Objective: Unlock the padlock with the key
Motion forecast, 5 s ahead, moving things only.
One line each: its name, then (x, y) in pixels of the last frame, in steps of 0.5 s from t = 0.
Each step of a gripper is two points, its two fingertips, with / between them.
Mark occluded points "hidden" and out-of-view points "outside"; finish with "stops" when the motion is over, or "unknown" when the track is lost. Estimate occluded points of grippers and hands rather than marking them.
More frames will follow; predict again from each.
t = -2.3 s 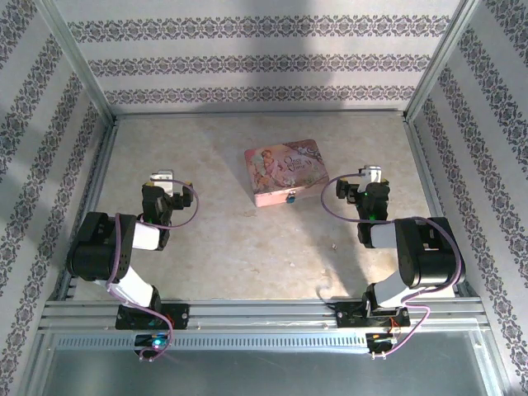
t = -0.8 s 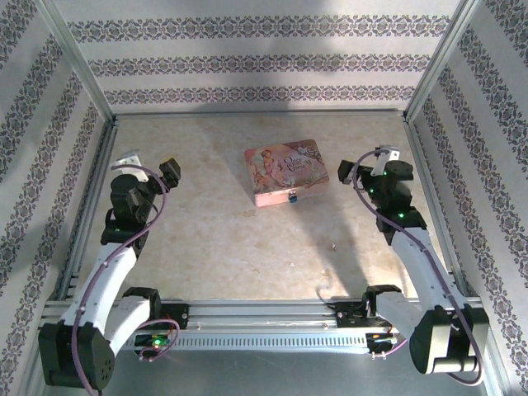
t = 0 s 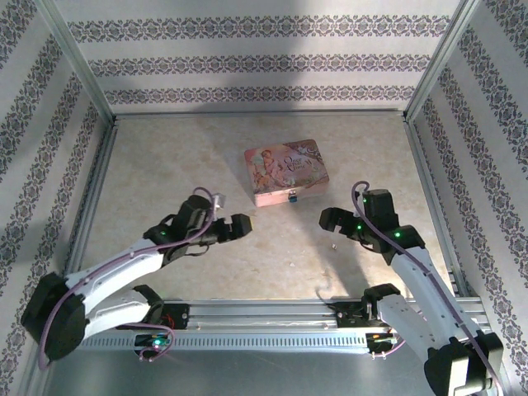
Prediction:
pink tin box: (286, 172) (287, 170) (287, 169) (286, 165) (284, 160) stops
small blue padlock: (291, 198) hidden hidden hidden (279, 183) stops
small silver key: (334, 247) (334, 247) (334, 247) hidden hidden hidden hidden hidden hidden (328, 238) (310, 224)
robot's left gripper: (229, 230)/(251, 225) (266, 218)/(288, 214) (272, 201)/(295, 197) (261, 177)/(283, 171) (231, 198)/(254, 194) (211, 207)/(237, 202) (211, 207)/(236, 203) (211, 207)/(236, 203) (208, 206)/(233, 202) (204, 204)/(228, 197) (227, 204)/(243, 195)
robot's right gripper: (323, 218)/(349, 226) (319, 223)/(344, 229) (320, 229)/(338, 233) (327, 246)/(343, 251) (333, 247)/(344, 251) (332, 243)/(340, 246) (333, 245)/(339, 247) (333, 246)/(337, 248) (334, 246)/(334, 246) (327, 233)/(327, 233) (307, 214)/(307, 214)

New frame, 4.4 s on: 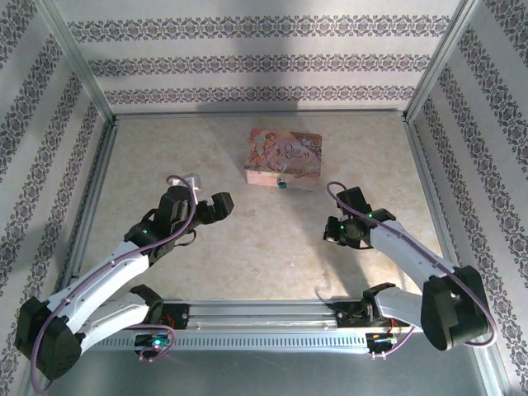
small silver key: (330, 239) (313, 226) (295, 213) (286, 206) (284, 205) (282, 205) (272, 199) (255, 192) (259, 203) stops
robot's left gripper: (204, 204)/(229, 198) (221, 205)/(237, 196) (256, 201)/(269, 195) (267, 204)/(279, 200) (273, 201)/(283, 198) (280, 198)/(283, 197) (278, 194)/(278, 194) (254, 184)/(254, 184) (259, 195)/(259, 195) stops
robot's right gripper: (329, 236)/(329, 236) (310, 215)/(310, 215) (293, 213)/(294, 213) (285, 208)/(285, 208) (281, 207)/(281, 207) (281, 207)/(282, 207) (284, 203)/(286, 203) (294, 198)/(302, 197) (266, 207)/(271, 202) (258, 207)/(262, 203) (256, 208)/(259, 206)

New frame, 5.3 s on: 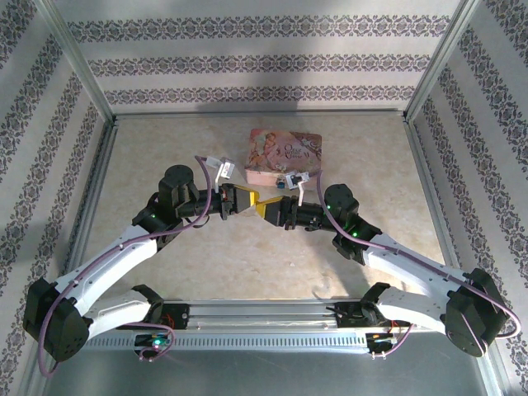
pink tin box: (284, 158) (284, 158) (284, 158) (284, 158) (284, 158) (284, 161) (284, 167) (284, 172) (287, 181) (293, 185) (294, 184)
small blue padlock: (280, 183) (280, 183) (281, 183) (281, 183) (280, 183) (277, 186) (272, 191) (267, 196) hidden hidden hidden
small silver key: (257, 203) (257, 202) (283, 203) (304, 214) (325, 225) (333, 229) (334, 229) (334, 229) (335, 226) stops
robot's left gripper: (258, 195)/(258, 195) (257, 193)/(258, 194) (240, 178)/(255, 184) (265, 171)/(284, 176) (289, 165)/(308, 173) (301, 162)/(320, 173) (301, 167)/(320, 179) (291, 182)/(309, 194) (286, 200)/(304, 212) (298, 200)/(317, 211) (285, 197)/(306, 211)
robot's right gripper: (256, 208)/(258, 206) (258, 206)/(258, 206) (283, 207)/(283, 207) (327, 223)/(328, 224) (333, 234)/(333, 235) (333, 236)/(333, 236) (334, 234)/(334, 234) (334, 234)/(335, 235) (335, 232)/(335, 232) (336, 231)/(336, 231) (332, 228)/(332, 228)

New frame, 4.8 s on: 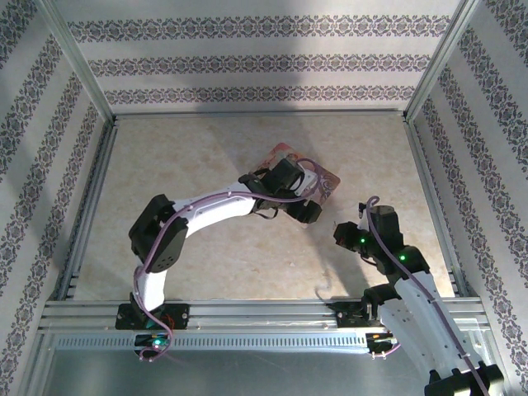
robot's left gripper: (296, 200)/(316, 213) (259, 201)/(282, 216) (237, 211)/(260, 224) (236, 215)/(255, 225) (255, 213)/(269, 223) (266, 206)/(279, 216) (270, 203)/(282, 212) (272, 204)/(282, 211) (277, 206)/(285, 212) (278, 206)/(283, 209) (282, 211)/(285, 213)
robot's right gripper: (336, 230)/(336, 230) (318, 222)/(318, 222) (298, 201)/(298, 201) (288, 200)/(288, 200) (286, 198)/(286, 198) (286, 198)/(286, 198) (286, 197)/(286, 197) (286, 197)/(286, 197) (286, 197)/(286, 197) (286, 196)/(286, 196) (300, 213)/(300, 213)

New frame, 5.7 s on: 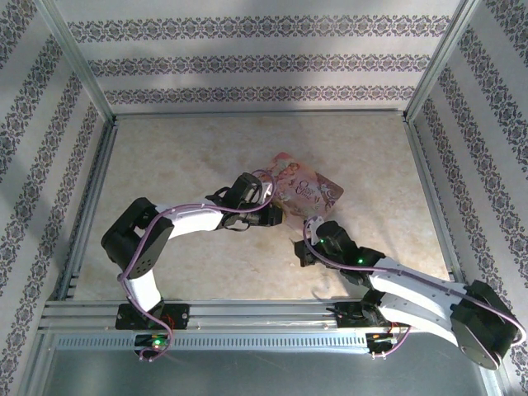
small silver key: (293, 242) (292, 237) (290, 231) (289, 226) (289, 225) (289, 225) (287, 226) (287, 225) (286, 224) hidden hidden
robot's right gripper: (295, 245)/(295, 245) (293, 236)/(293, 236) (291, 231)/(291, 231) (289, 230)/(289, 230) (288, 228)/(288, 228) (289, 226)/(289, 226) (289, 230)/(289, 230) (289, 229)/(290, 229) (288, 226)/(289, 226) (287, 224)/(288, 224) (286, 221)/(286, 221)

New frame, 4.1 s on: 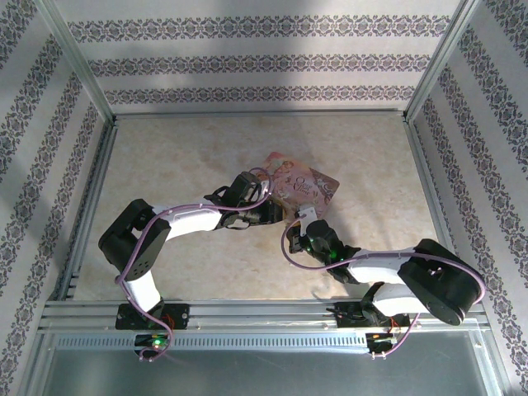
pink tin box: (293, 193) (291, 190) (290, 188) stops
robot's left gripper: (279, 217)/(283, 217) (279, 216)/(282, 216) (279, 214)/(283, 213) (279, 208)/(283, 208) (280, 205)/(284, 205) (281, 205)/(284, 205) (280, 219)/(283, 218) (275, 222)/(284, 219) (249, 213)/(260, 209) (233, 223)/(244, 218) (239, 223)/(247, 217)
robot's right gripper: (288, 225)/(288, 225) (287, 223)/(287, 223) (285, 219)/(285, 219) (284, 212)/(284, 212) (285, 210)/(285, 210) (285, 210)/(285, 210) (285, 224)/(285, 224) (283, 225)/(284, 225) (282, 225)/(282, 225) stops

